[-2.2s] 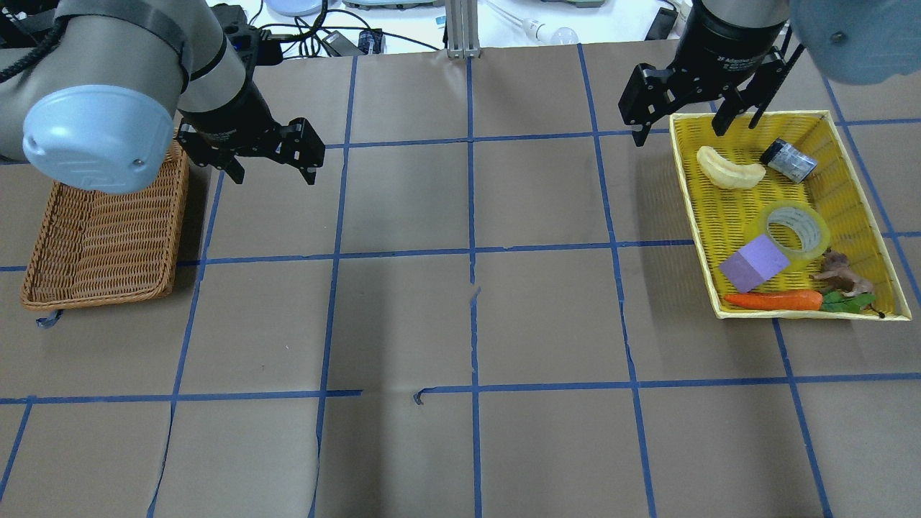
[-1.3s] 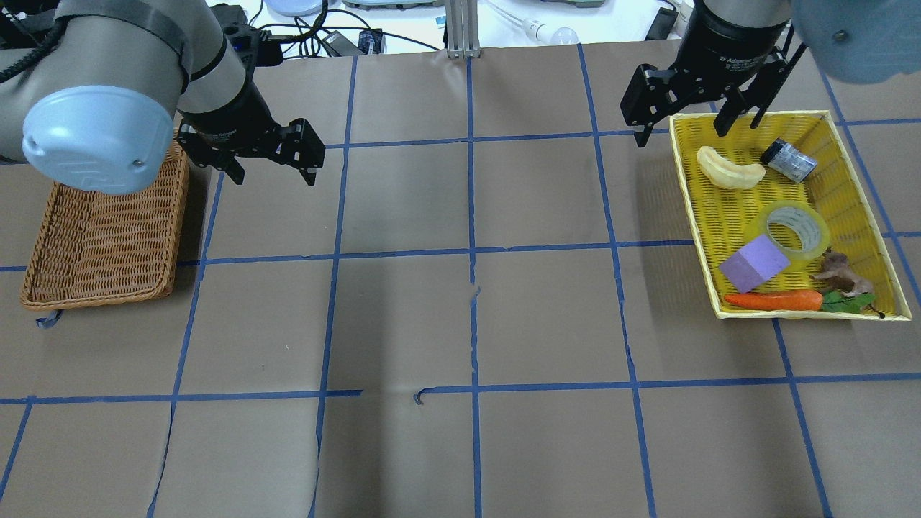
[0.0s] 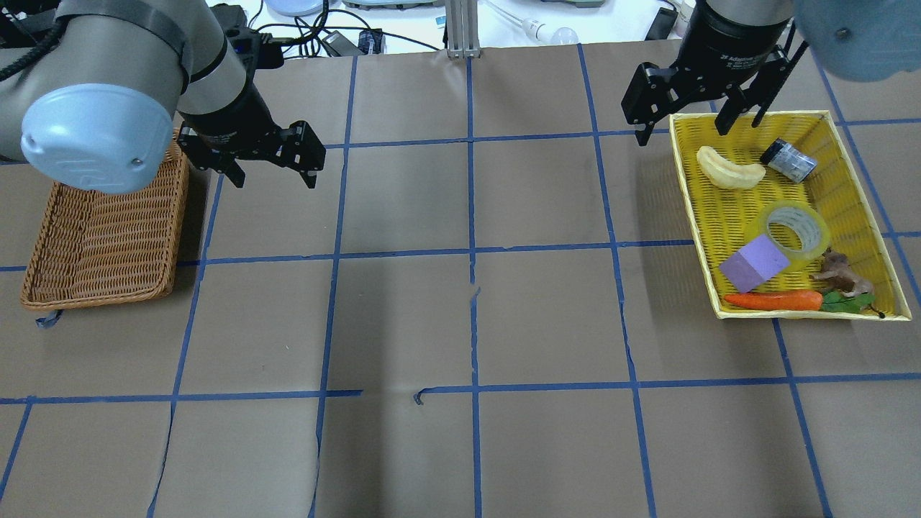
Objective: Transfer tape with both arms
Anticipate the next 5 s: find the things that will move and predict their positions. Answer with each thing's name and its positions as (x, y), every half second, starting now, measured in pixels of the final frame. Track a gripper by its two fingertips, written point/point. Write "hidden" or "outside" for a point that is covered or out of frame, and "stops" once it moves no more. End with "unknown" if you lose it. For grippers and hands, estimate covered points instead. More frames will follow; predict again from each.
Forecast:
yellow tape roll: (793, 233) (793, 233) (793, 233) (793, 233) (793, 233) (792, 234) (791, 234) (776, 222) (732, 182) (689, 143) (632, 129)
robot's right gripper: (643, 139)/(717, 129) (644, 139)/(718, 129) (673, 137)/(748, 130) (756, 162)/(823, 160) (777, 197)/(825, 180) (793, 216)/(830, 190) (793, 235)/(819, 214) (808, 216)/(816, 209) (816, 147)/(825, 139) (744, 111)/(754, 105) (629, 118)/(640, 114)

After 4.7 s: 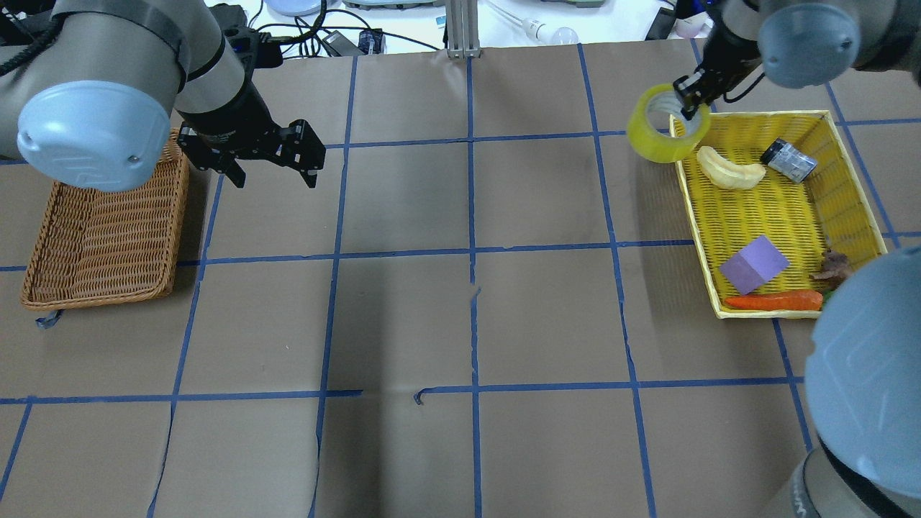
yellow tape roll: (668, 124) (599, 134) (530, 143) (476, 152) stops
robot's left gripper: (247, 183)/(312, 182) (247, 184)/(312, 183) (245, 184)/(310, 184) (244, 185)/(309, 185) (244, 183)/(309, 184) (251, 175)/(316, 175) (308, 155)/(369, 156) (364, 143)/(418, 143) (388, 120)/(437, 119) (422, 151)/(466, 146) (433, 161)/(476, 157)
robot's right gripper: (690, 112)/(701, 107) (580, 127)/(591, 125) (520, 134)/(531, 132) (497, 147)/(509, 146) (481, 135)/(524, 129) (539, 121)/(597, 112) (608, 160)/(675, 150) (623, 163)/(696, 153) (623, 156)/(697, 146) (620, 146)/(695, 137) (618, 146)/(693, 137)

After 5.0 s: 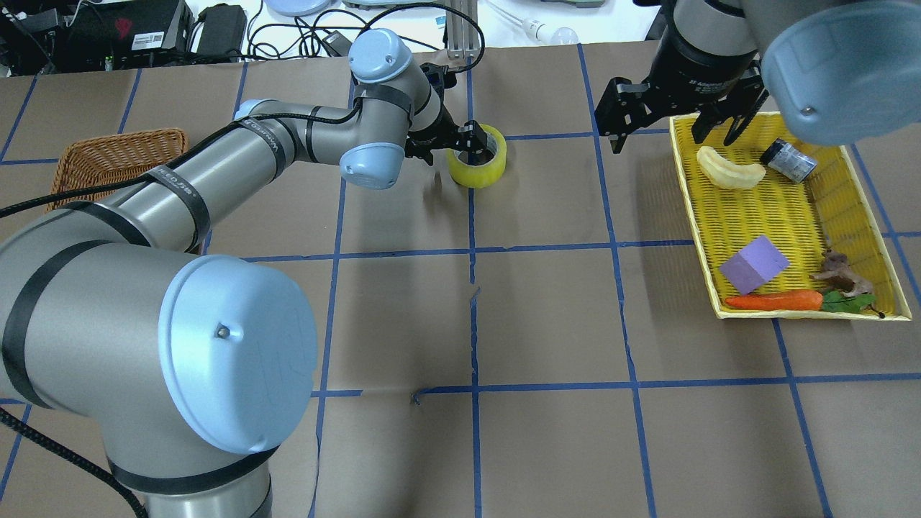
yellow tape roll: (476, 155) (475, 161) (448, 164) (340, 138) (215, 144) (121, 188) (98, 220) (114, 234) stops
robot's left gripper: (433, 161)/(476, 156) (443, 160)/(464, 159) (422, 165)/(433, 165) (316, 137)/(329, 137) (187, 142)/(200, 143) (80, 183)/(93, 185) (65, 220)/(77, 222) (87, 221)/(99, 224) (62, 203)/(102, 211) (96, 171)/(142, 175) (160, 165)/(216, 161)

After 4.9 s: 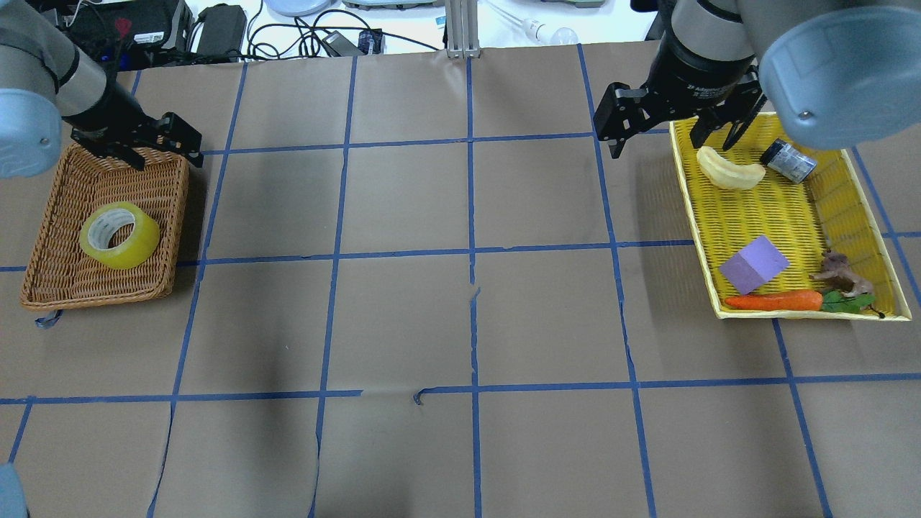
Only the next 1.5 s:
robot's left gripper: (145, 165)/(199, 162) (211, 167)/(274, 164) (231, 179)/(297, 179) (230, 181)/(297, 181)

